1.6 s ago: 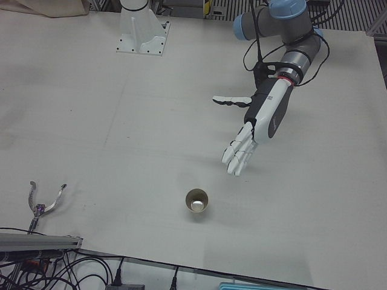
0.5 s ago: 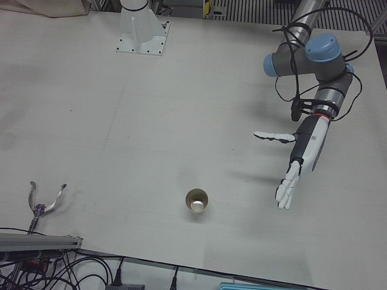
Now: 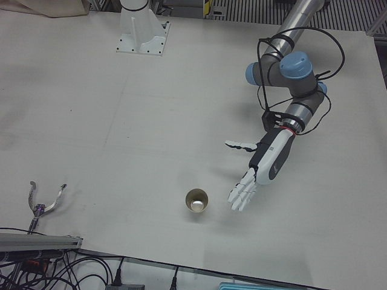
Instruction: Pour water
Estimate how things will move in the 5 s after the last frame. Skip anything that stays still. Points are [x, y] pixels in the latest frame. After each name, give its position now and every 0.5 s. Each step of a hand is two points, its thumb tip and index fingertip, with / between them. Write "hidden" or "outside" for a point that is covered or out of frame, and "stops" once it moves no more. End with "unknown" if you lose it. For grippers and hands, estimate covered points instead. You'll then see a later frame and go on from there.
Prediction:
right robot hand: [225, 143]/[229, 201] [220, 153]/[224, 210] [215, 163]/[219, 220] [210, 174]/[214, 230] [200, 176]/[202, 232] [191, 178]/[191, 234] [189, 177]/[188, 231] [187, 176]/[185, 228] [190, 178]/[190, 231] [192, 181]/[193, 233] [189, 181]/[187, 228]

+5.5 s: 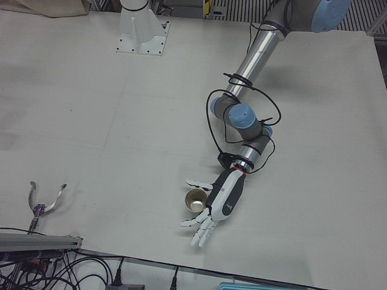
brown paper cup: [197, 201] [196, 198] [196, 196] [194, 194] [190, 194] [179, 185] [180, 184] [182, 185] stops
right robot hand: [186, 181]/[181, 224] [187, 179]/[182, 217] [187, 178]/[183, 210] [187, 176]/[183, 205] [184, 176]/[177, 204] [175, 166]/[165, 193] [175, 165]/[166, 193] [177, 165]/[168, 194] stops

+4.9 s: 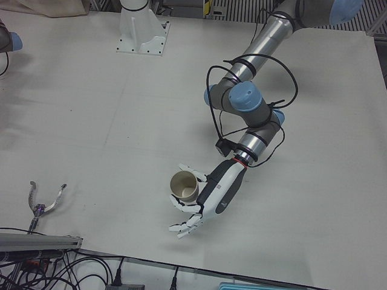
brown paper cup: [184, 186] [185, 186] [185, 186] [187, 187] [188, 188] [190, 189] [192, 189] stops
right robot hand: [179, 165]/[170, 196] [180, 166]/[170, 196] [180, 166]/[170, 196] [182, 167]/[172, 196] [184, 167]/[174, 197] [185, 168]/[176, 198] [187, 168]/[178, 197] stops

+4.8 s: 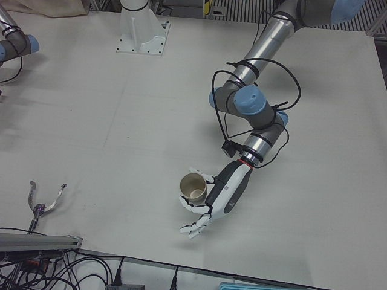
brown paper cup: [193, 188] [194, 188] [195, 188] [167, 178] [136, 167] [106, 155] [85, 135] [64, 114] [48, 97] [44, 84] [43, 84]
right robot hand: [189, 168]/[180, 197] [190, 168]/[180, 197] [190, 169]/[181, 197] [166, 159]/[153, 186] [140, 148]/[121, 174] [114, 137]/[90, 161] [96, 119]/[69, 141] [78, 101]/[47, 121] [64, 86]/[32, 103] [58, 78]/[30, 91] [57, 78]/[29, 91]

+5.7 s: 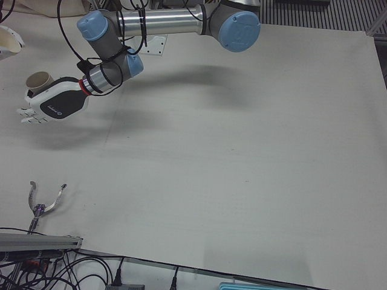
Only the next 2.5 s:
brown paper cup: [42, 85] [43, 94] [43, 104] [44, 113] [104, 140] [166, 168]
right robot hand: [56, 79]/[27, 92] [58, 86]/[27, 102] [59, 94]/[27, 112] [61, 101]/[27, 122] [112, 125]/[89, 149] [165, 150]/[152, 176]

